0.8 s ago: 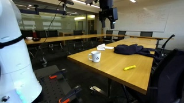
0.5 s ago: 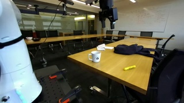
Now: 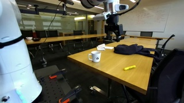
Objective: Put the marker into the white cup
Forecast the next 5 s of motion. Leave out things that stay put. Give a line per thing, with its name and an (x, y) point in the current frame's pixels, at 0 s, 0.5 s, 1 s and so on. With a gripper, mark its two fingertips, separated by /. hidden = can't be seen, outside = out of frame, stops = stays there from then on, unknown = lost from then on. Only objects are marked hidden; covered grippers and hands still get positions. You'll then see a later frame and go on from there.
yellow marker: (130, 68) (130, 68) (130, 68) (130, 68) (130, 68) (127, 63) (117, 53) (113, 49) (110, 48) (105, 47) (102, 45)
gripper: (118, 41)/(110, 39) (127, 55)/(118, 52) (136, 63)/(127, 59) (135, 67)/(128, 64) (133, 69)/(131, 67) (130, 64)/(127, 63) (118, 52)/(116, 52) (114, 51)/(112, 50) (111, 48)/(109, 47) (107, 47)/(105, 46) (100, 41)/(99, 40)

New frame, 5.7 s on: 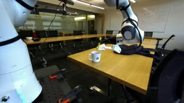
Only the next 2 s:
yellow marker: (99, 43) (98, 47) (97, 52) (95, 55) (96, 54)
gripper: (100, 42)/(99, 42) (99, 47)/(98, 46) (98, 48)/(96, 48) (100, 45)/(95, 43) (99, 42)/(93, 39)

